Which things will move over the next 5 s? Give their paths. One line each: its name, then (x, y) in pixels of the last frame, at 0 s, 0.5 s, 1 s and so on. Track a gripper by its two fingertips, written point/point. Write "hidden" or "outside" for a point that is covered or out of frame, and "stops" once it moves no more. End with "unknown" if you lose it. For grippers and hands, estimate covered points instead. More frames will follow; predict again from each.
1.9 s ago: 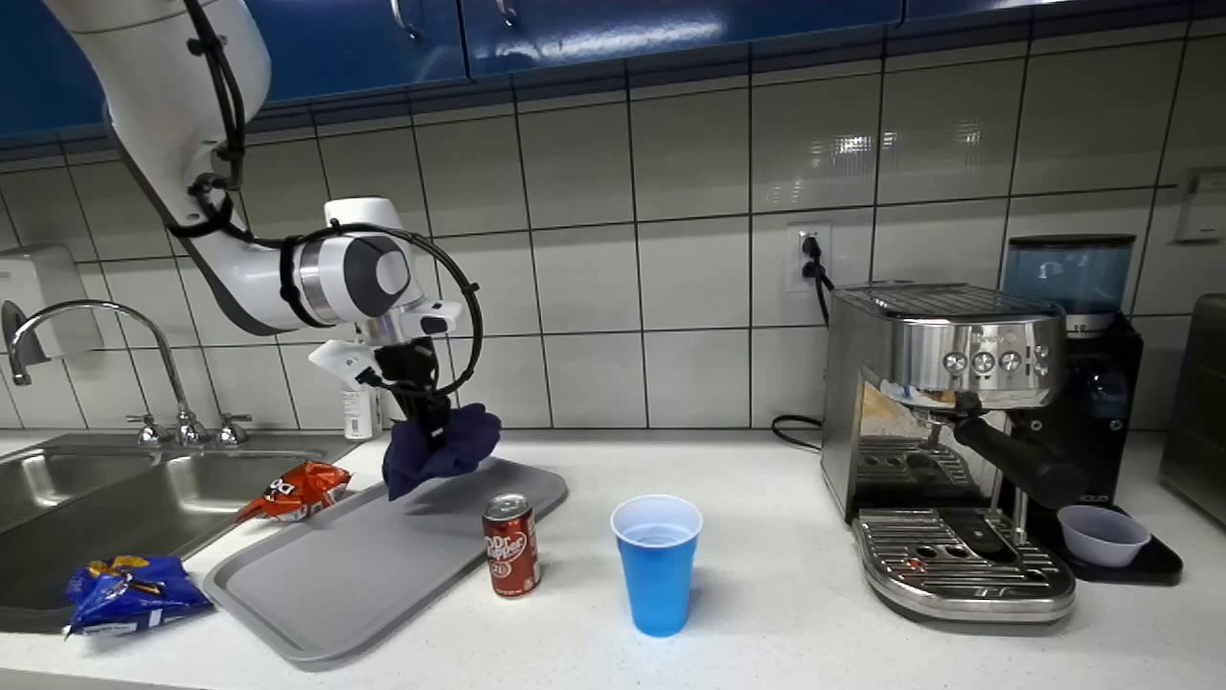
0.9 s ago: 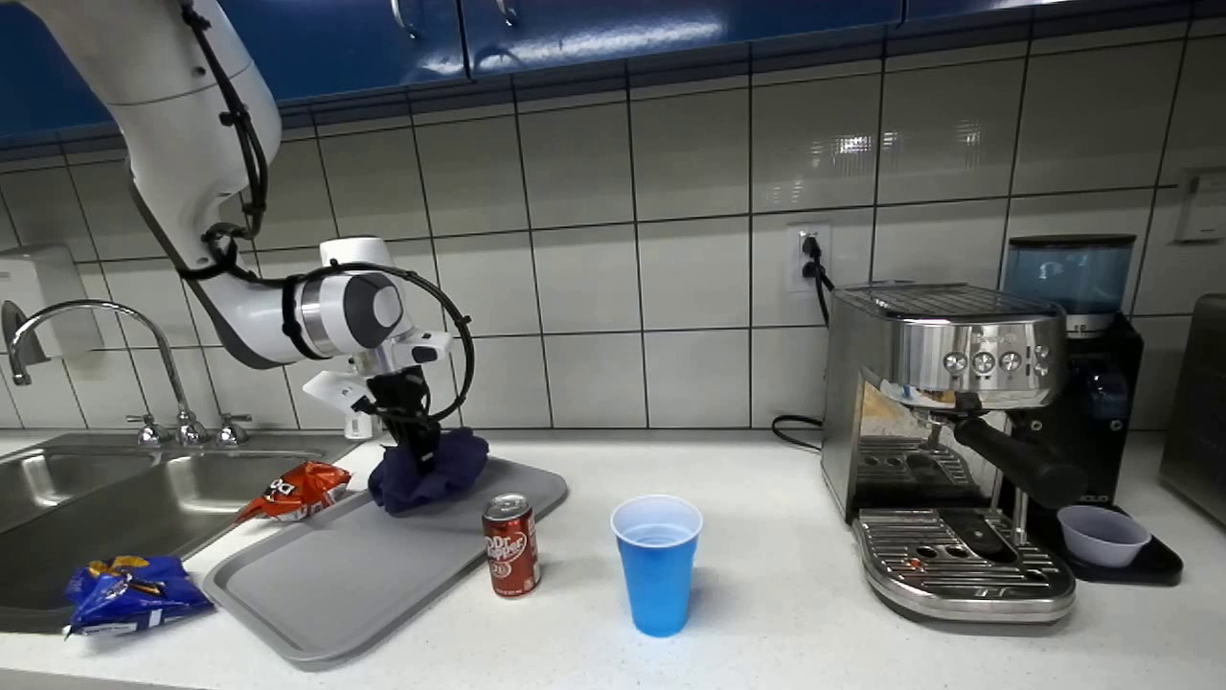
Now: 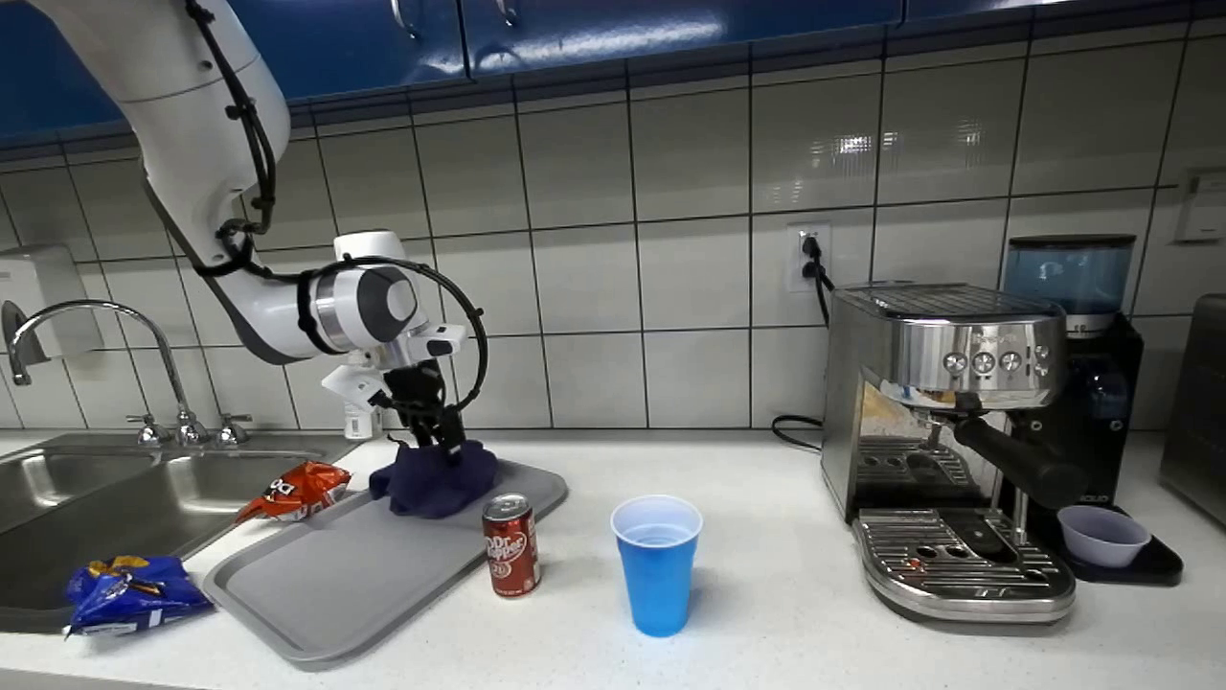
gripper: (456, 465)/(428, 454) (476, 444)/(446, 430) (496, 441)/(466, 426) (534, 438)/(505, 421) (581, 444)/(553, 425) (619, 451)/(592, 429) (629, 463)/(603, 441) (642, 471)/(616, 449) (642, 490)/(616, 469) (640, 504)/(615, 482) (641, 521)/(619, 498)

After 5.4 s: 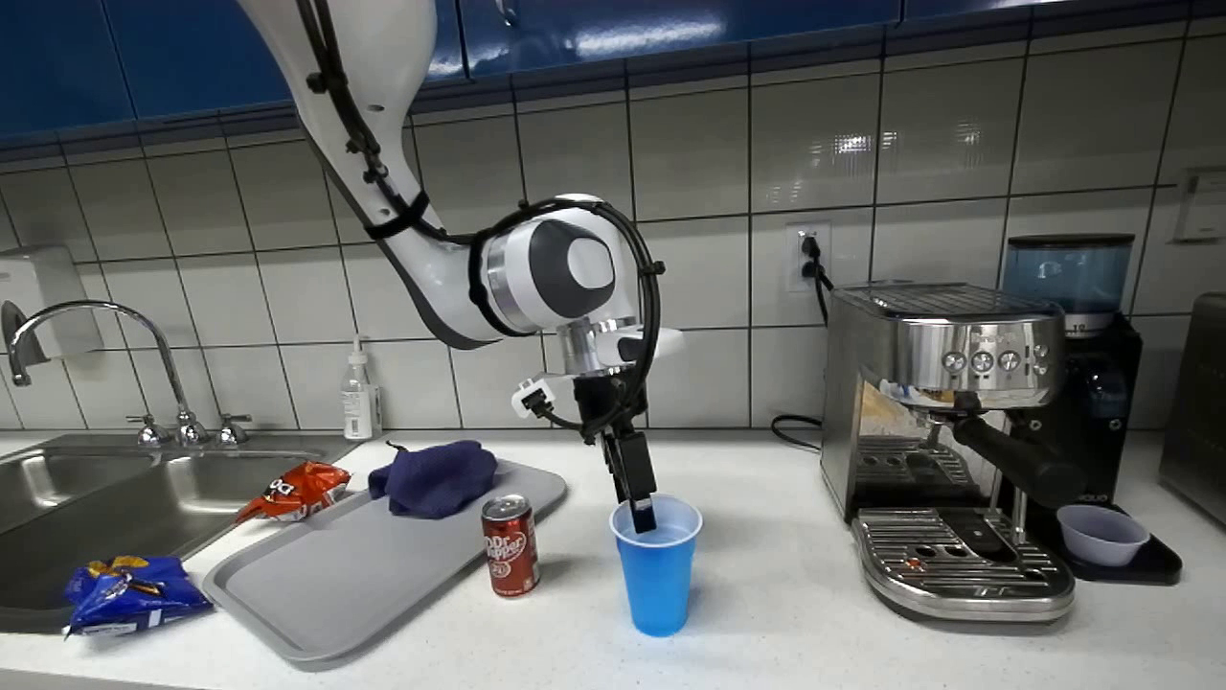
blue plastic cup: (657, 564) (653, 560) (649, 556) (646, 543) (611, 496) (573, 462) (539, 449) (514, 451) (507, 460) stops
gripper: (649, 530)/(627, 506) (652, 533)/(638, 518) (646, 528)/(645, 527) (642, 514)/(642, 513) (605, 472)/(604, 471) (571, 437)/(570, 436) (532, 424)/(531, 424) (507, 430)/(506, 429) (499, 440)/(499, 440) (507, 441)/(506, 441) (508, 447)/(507, 447)

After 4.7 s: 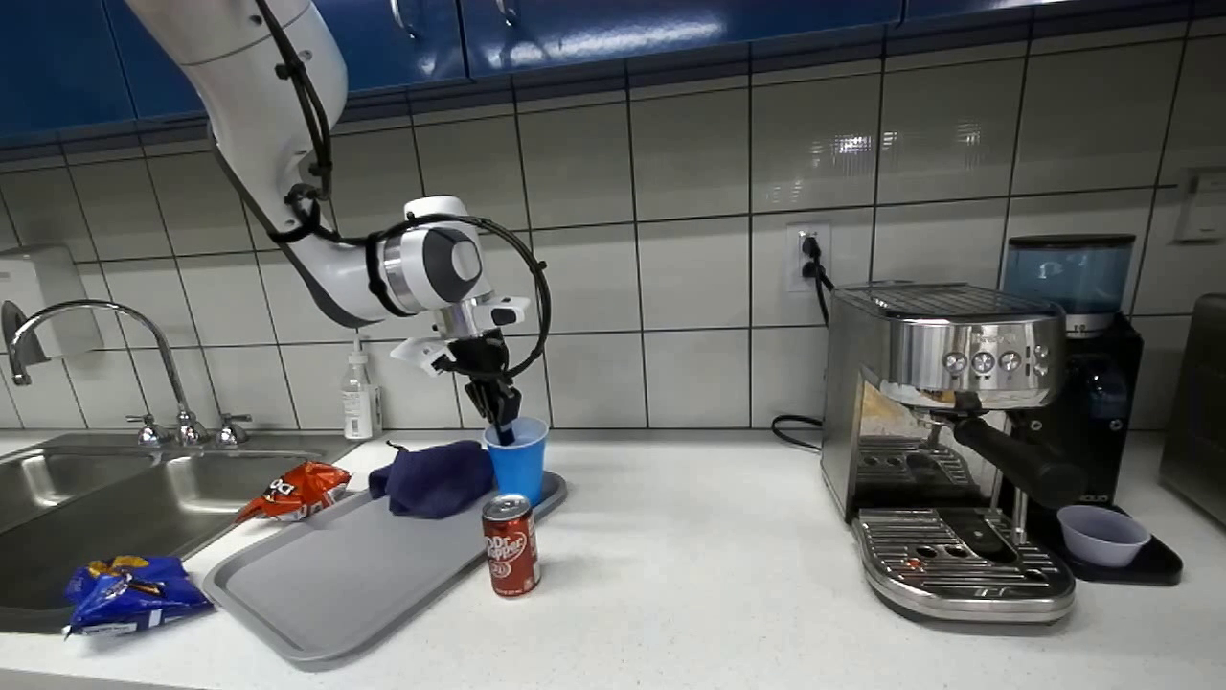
gripper: (508, 445)/(507, 444) (511, 449)/(504, 447) (525, 441)/(500, 433) (532, 413)/(499, 403) (516, 404)/(479, 393) (489, 407)/(445, 397) (454, 414)/(404, 405) (443, 416)/(392, 406) (434, 416)/(382, 406) (393, 402)/(333, 394) (339, 402)/(266, 398)

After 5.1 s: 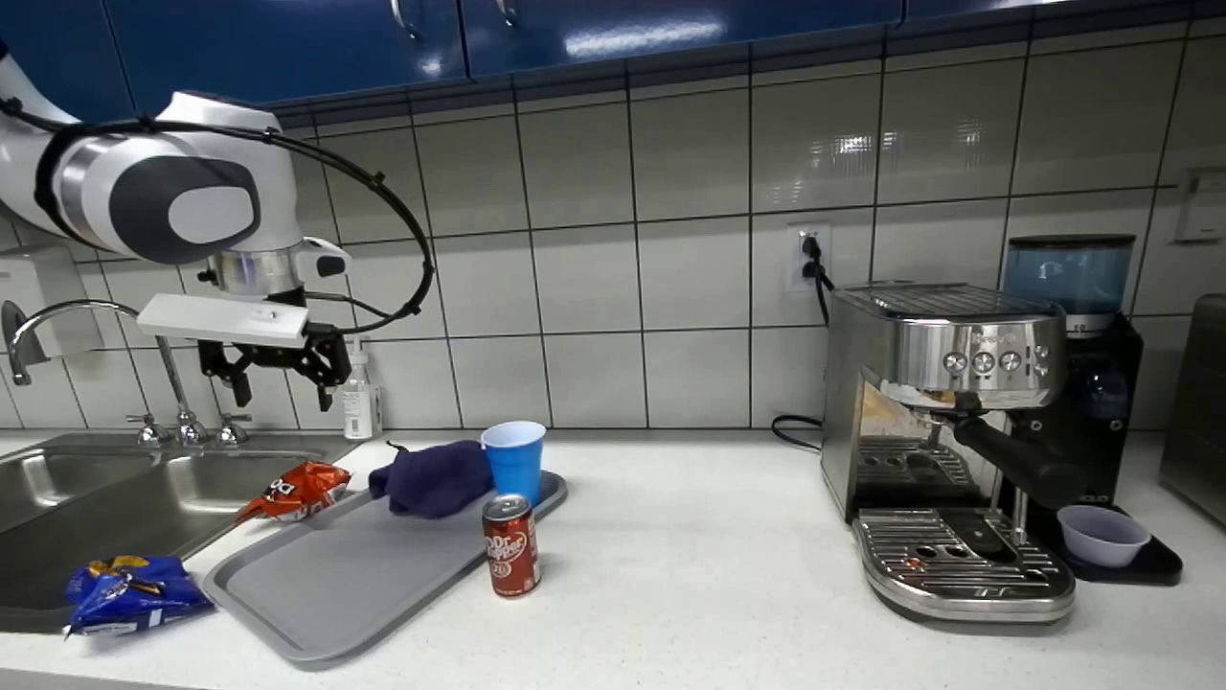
gripper: (326, 406)/(250, 405) (272, 434)/(183, 442) (231, 455)/(133, 471) (205, 480)/(101, 500) (212, 483)/(111, 503) (204, 490)/(102, 512) (194, 515)/(89, 539) (202, 531)/(102, 557) (200, 541)/(102, 570) (199, 552)/(101, 583) (192, 558)/(116, 584)

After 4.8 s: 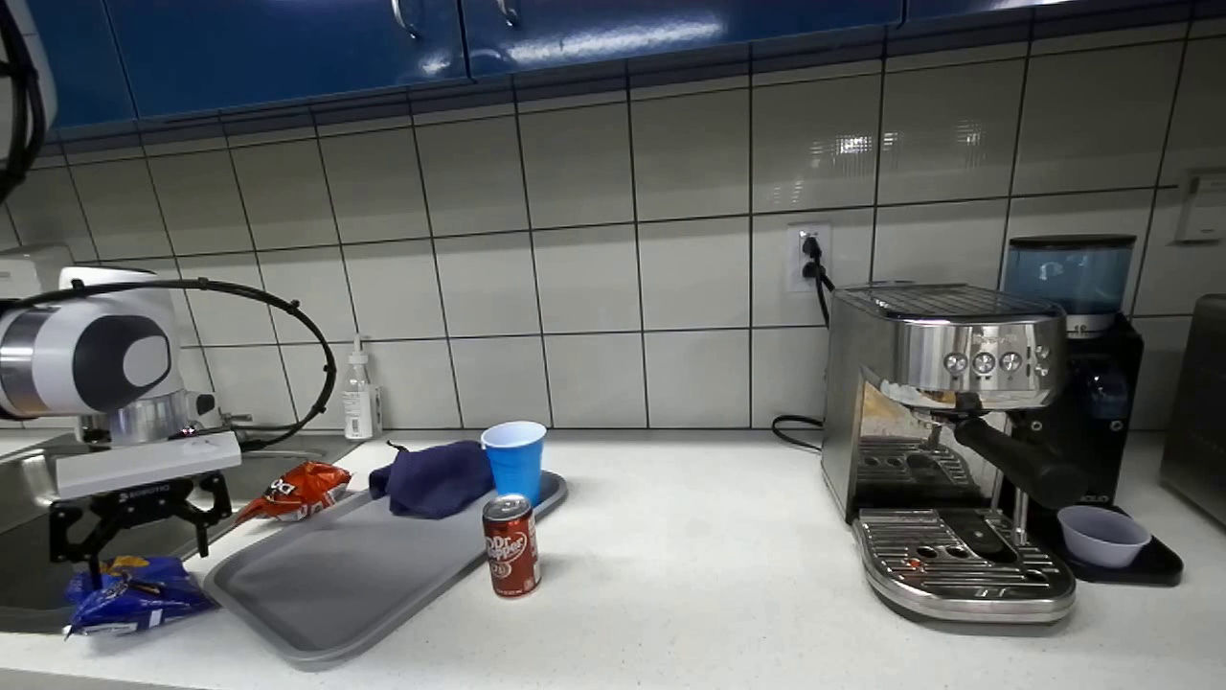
blue chip bag: (134, 594) (145, 591) (140, 590) (117, 577) (141, 541) (204, 519) (264, 518) (292, 522) (301, 532) (304, 542) (303, 560)
gripper: (200, 552)/(104, 584) (176, 567)/(134, 582) (146, 576)/(145, 576) (124, 562)/(123, 562) (147, 522)/(146, 522) (210, 502)/(209, 503) (270, 501)/(269, 502) (296, 506)/(295, 506) (307, 516)/(306, 516) (310, 523)/(309, 524) (329, 517)/(285, 534)

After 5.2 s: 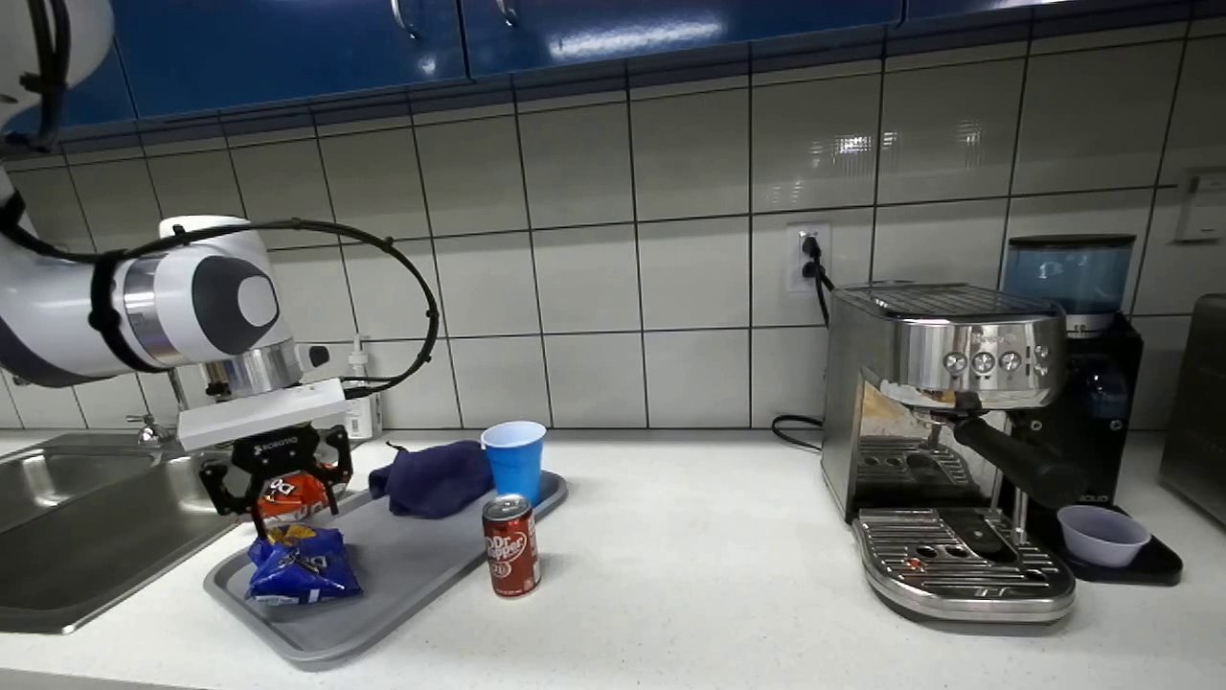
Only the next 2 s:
gripper: (331, 512)/(267, 535) (287, 512)/(198, 533) (261, 502)/(166, 515) (264, 503)/(162, 519) (300, 485)/(200, 504)

